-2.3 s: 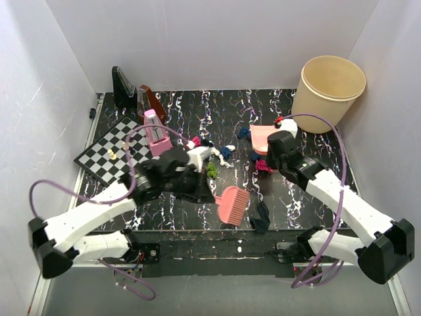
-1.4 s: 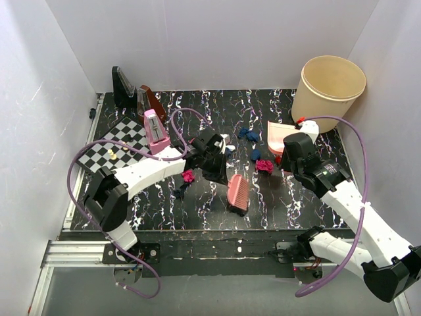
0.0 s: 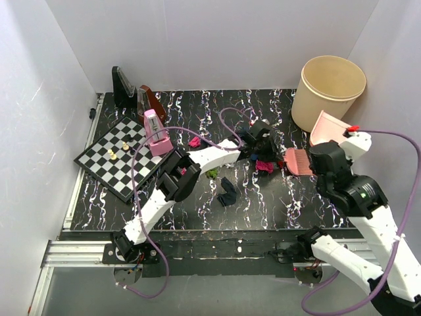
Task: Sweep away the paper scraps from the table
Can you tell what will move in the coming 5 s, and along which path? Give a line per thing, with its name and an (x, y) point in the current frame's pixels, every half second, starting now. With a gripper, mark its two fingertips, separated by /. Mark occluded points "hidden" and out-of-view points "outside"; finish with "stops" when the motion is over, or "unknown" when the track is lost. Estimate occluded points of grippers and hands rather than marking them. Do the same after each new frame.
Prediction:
pink hand brush: (294, 161) (270, 147) (258, 129) (248, 126) (221, 146) (225, 121) (206, 121) (202, 128) (199, 134) (199, 145) (197, 155)
pink dustpan: (328, 134) (309, 144) (296, 151) (291, 155) (280, 164) (265, 182) (259, 200) (248, 203) (236, 205) (228, 196) (222, 188)
magenta paper scrap: (195, 142) hidden hidden (195, 142) (195, 142) (195, 142) (195, 142) (195, 143) (195, 144) (199, 154) (203, 163)
large magenta paper scrap: (264, 166) (250, 171) (241, 174) (241, 174) (241, 174) (241, 174) (241, 174) hidden hidden hidden (222, 156)
green paper scrap: (212, 171) (212, 171) (212, 171) (212, 171) (211, 172) (209, 176) (209, 176) (209, 176) (209, 176) (208, 177) (206, 178)
long black paper scrap: (228, 192) (228, 192) (228, 192) (228, 192) (228, 192) (228, 192) (228, 192) (227, 191) (226, 189) (223, 187) (220, 187)
crumpled black paper scrap: (205, 146) (205, 149) (205, 151) (205, 151) (203, 153) (204, 150) (204, 149) (204, 149) (204, 149) (209, 154) (212, 162)
dark blue paper scrap: (243, 134) hidden (248, 136) (246, 137) (228, 159) (230, 163) (230, 163) (229, 162) (228, 162) (230, 158) (233, 154)
dark blue paper scrap: (254, 157) (242, 152) (234, 148) (234, 148) (221, 156) (219, 152) (219, 151) (219, 151) (219, 151) hidden hidden
dark blue paper scrap: hidden hidden (226, 152) (226, 152) (218, 161) (215, 164) (214, 164) (214, 164) (214, 164) (214, 171) (214, 181)
red paper scrap: (280, 163) (251, 160) (232, 157) (232, 157) (227, 164) (226, 172) (226, 172) (226, 172) (226, 171) hidden hidden
white paper scrap: (220, 157) (220, 157) (220, 157) (220, 157) (218, 168) (217, 172) (217, 172) (217, 172) (217, 172) (215, 173) (214, 175)
small white paper scrap: hidden hidden (213, 151) (213, 151) (211, 155) (210, 155) (210, 155) (210, 155) (210, 155) (209, 157) (207, 158)
robot's left gripper: (280, 159)/(281, 159) (229, 148)/(231, 148) (252, 123)/(254, 123) (242, 124)/(243, 123) (212, 143)/(213, 142) (217, 123)/(219, 122) (204, 114)/(206, 114) (190, 116)/(192, 117) (198, 127)/(199, 128) (210, 145)/(212, 146) (202, 155)/(204, 157)
robot's right gripper: (320, 157)/(326, 161) (295, 170)/(302, 172) (296, 169)/(302, 171) (291, 172)/(297, 174) (283, 179)/(289, 180) (271, 193)/(277, 193) (268, 209)/(274, 207) (260, 230)/(266, 227) (247, 216)/(252, 213) (238, 202)/(243, 199) (232, 196)/(237, 193)

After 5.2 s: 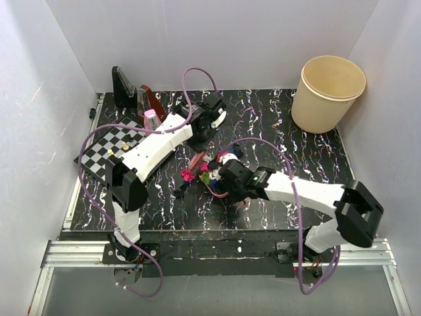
pink hand brush: (197, 159) (188, 151) (183, 155) (186, 155) (190, 154) (191, 153) (191, 153) (191, 155) (191, 156) (191, 152) (196, 145)
pink dustpan: (220, 185) (224, 190) (228, 168) (254, 122) (284, 85) (304, 66) (323, 59) (331, 48) (335, 58) (313, 51) (275, 87)
magenta paper scrap: (205, 167) (200, 172) stops
large magenta paper scrap: (222, 156) (222, 165) hidden (222, 170) stops
green paper scrap: (205, 178) (209, 184) (213, 161) (245, 110) (283, 71) (310, 56) (333, 61) hidden hidden hidden hidden
long black paper scrap: (220, 186) (225, 193) (230, 173) (256, 126) (287, 88) (308, 70) (328, 68) hidden hidden hidden hidden
crumpled black paper scrap: (213, 164) (208, 175) (210, 181) stops
dark blue paper scrap: hidden (231, 178) (236, 157) (247, 137) hidden hidden hidden hidden hidden hidden hidden
dark blue paper scrap: (214, 184) (218, 191) (222, 170) (250, 121) (284, 82) (310, 64) (330, 65) hidden hidden hidden hidden
white paper scrap: (214, 175) (205, 188) (209, 192) stops
small white paper scrap: (207, 159) (195, 155) (190, 155) (189, 155) hidden hidden hidden hidden hidden hidden hidden
robot's left gripper: (196, 151)/(198, 152) (187, 144)/(189, 145) (180, 146)/(182, 147) (182, 151)/(184, 152) (184, 154)/(186, 154) (186, 151)/(188, 152) (186, 151)/(188, 152) (186, 153)/(188, 154) (186, 154)/(187, 155) (186, 151)/(188, 152) (186, 147)/(188, 147)
robot's right gripper: (232, 197)/(237, 194) (237, 206)/(242, 203) (238, 188)/(243, 186) (262, 140)/(269, 140) (285, 101)/(291, 103) (302, 83)/(306, 86) (315, 75)/(315, 80) (322, 63)/(318, 67) (325, 75)/(321, 78) (315, 64)/(312, 67) (256, 102)/(260, 103)

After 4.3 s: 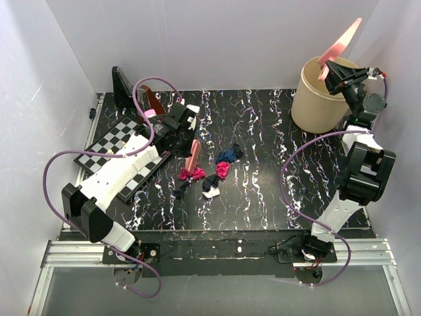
pink hand brush: (191, 155) (191, 149) (204, 141) (236, 138) (238, 145) (220, 145) (205, 136) (203, 133) (213, 140) (215, 151) (209, 163)
pink dustpan: (338, 46) (279, 57) (272, 128) (280, 157) (285, 162) (273, 175) (252, 194) (237, 207) (220, 201) (220, 189) (219, 186)
dark blue paper scrap: (229, 155) (229, 155) (229, 155) (229, 155) (227, 156) (218, 159) (215, 160) (213, 160) (212, 161) (210, 169) (213, 175)
white paper scrap: (211, 193) (211, 193) (211, 193) (211, 193) (211, 193) (211, 193) (211, 193) (211, 194) (208, 191) (209, 182) (210, 183)
robot's left gripper: (186, 153)/(188, 153) (185, 148)/(187, 149) (191, 142)/(193, 143) (232, 134)/(234, 134) (230, 145)/(231, 145) (209, 151)/(211, 150) (197, 120)/(199, 121) (203, 129)/(205, 130) (212, 139)/(213, 140) (212, 151)/(214, 152) (208, 159)/(209, 160)
robot's right gripper: (326, 62)/(323, 65) (276, 79)/(277, 82) (261, 149)/(266, 150) (282, 175)/(288, 177) (285, 177)/(291, 179) (276, 183)/(282, 184) (257, 204)/(263, 203) (252, 224)/(257, 221) (235, 212)/(240, 209) (233, 201)/(238, 198) (234, 199)/(239, 197)

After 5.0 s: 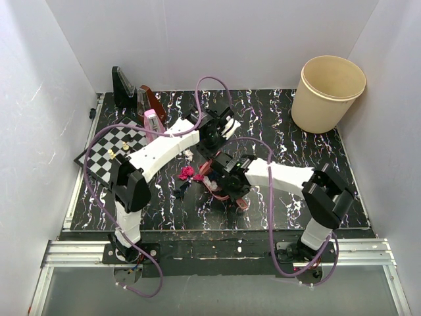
pink hand brush: (209, 163) (198, 155) (187, 150) (179, 151) stops
pink dustpan: (219, 186) (224, 182) (232, 167) (259, 119) (287, 83) (312, 64) (328, 57) (342, 52) (337, 69) (329, 48) (251, 98)
magenta paper scrap: (198, 177) (201, 173) (203, 171) stops
crumpled black paper scrap: (215, 180) (223, 182) (233, 171) (257, 123) (285, 87) (305, 70) hidden hidden hidden hidden hidden
dark blue paper scrap: (213, 175) (221, 170) (233, 154) (263, 107) (295, 75) (316, 63) hidden hidden hidden hidden hidden
white paper scrap: (210, 183) (215, 178) (225, 161) (253, 112) (285, 76) (308, 60) hidden hidden hidden hidden hidden
robot's left gripper: (208, 159)/(209, 160) (190, 151)/(191, 151) (179, 153)/(180, 154) (168, 154)/(170, 154) stops
robot's right gripper: (235, 199)/(239, 196) (239, 198)/(244, 196) (243, 184)/(249, 181) (259, 139)/(265, 139) (291, 100)/(297, 101) (311, 77)/(314, 81) (316, 77)/(315, 81) (329, 65)/(326, 68) (325, 83)/(321, 87) (317, 65)/(315, 68) (247, 115)/(250, 116)

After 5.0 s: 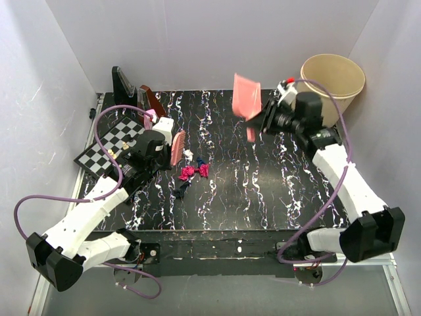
pink hand brush: (176, 149) (175, 150) (177, 151) (184, 156) (180, 157) (174, 170) (177, 183) (196, 168) (176, 159) (180, 150) (187, 154)
pink dustpan: (247, 101) (237, 165) (226, 200) (219, 207) (219, 208) (222, 206) (223, 205) (224, 204) (227, 211) (219, 211) (216, 201)
magenta paper scrap: (187, 172) (187, 172) (187, 172) (188, 173) (188, 175) (187, 175) (187, 176) (200, 165) (189, 163) stops
magenta paper scrap: (203, 171) (203, 171) (203, 171) (206, 172) (209, 174) stops
small black paper scrap: (181, 191) (181, 191) (181, 191) (181, 191) (181, 192) (181, 192) (185, 192) (199, 189) stops
small blue paper scrap: (200, 161) (200, 161) (200, 161) (202, 163) (205, 165) (205, 165) (205, 165) (209, 163) (209, 162) (209, 162) hidden
small white paper scrap: (189, 155) (189, 155) (189, 155) (192, 159) (197, 163) (197, 163) (197, 163) (204, 160) stops
robot's left gripper: (168, 155)/(170, 156) (171, 152)/(173, 152) (179, 146)/(180, 147) (192, 155)/(194, 156) (181, 151)/(183, 152) (171, 164)/(173, 164) (174, 181)/(176, 181) (194, 161)/(196, 160) (177, 153)/(179, 153) (182, 145)/(184, 146) (190, 146)/(191, 148)
robot's right gripper: (246, 123)/(250, 123) (250, 193)/(255, 191) (240, 214)/(245, 211) (235, 222)/(239, 218) (236, 222)/(240, 219) (239, 219)/(243, 216) (240, 218)/(244, 215) (240, 218)/(244, 215) (244, 224)/(248, 220) (234, 223)/(239, 220) (232, 213)/(236, 210)

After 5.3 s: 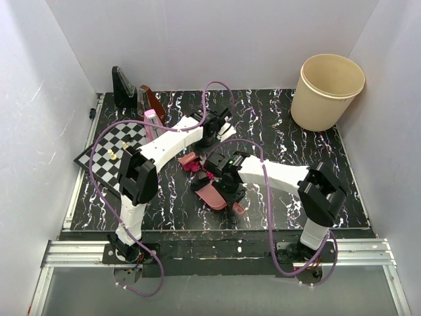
pink hand brush: (190, 156) (197, 155) (205, 153) (213, 151) (200, 152) (186, 157) (183, 158) (188, 161) stops
pink dustpan: (215, 196) (215, 191) (216, 187) (216, 182) (232, 154) (251, 123) (283, 87) (315, 60) (327, 56) (333, 55) (332, 54)
magenta paper scrap: (191, 166) (199, 170) (206, 174) (213, 177) (229, 151) (248, 120) (279, 85) (314, 59) hidden hidden hidden
magenta paper scrap: (210, 174) (213, 175) (216, 176) (218, 176) (235, 150) (254, 121) (284, 87) (319, 63) hidden hidden hidden
small black paper scrap: (199, 184) (203, 184) (207, 184) (211, 184) (228, 157) (247, 127) (278, 91) (312, 65) hidden hidden hidden
robot's left gripper: (197, 154)/(198, 156) (203, 161)/(204, 162) (207, 161)/(208, 162) (207, 149)/(209, 150) (185, 145)/(187, 146) (169, 161)/(171, 162) (176, 158)/(178, 159) (179, 162)/(181, 163) stops
robot's right gripper: (231, 207)/(235, 204) (229, 204)/(233, 201) (232, 203)/(237, 200) (231, 196)/(236, 193) (234, 192)/(238, 190) (252, 154)/(258, 153) (283, 99)/(289, 101) (304, 78)/(307, 82) (314, 78)/(312, 82) (322, 70)/(319, 74) (319, 70)/(316, 74)

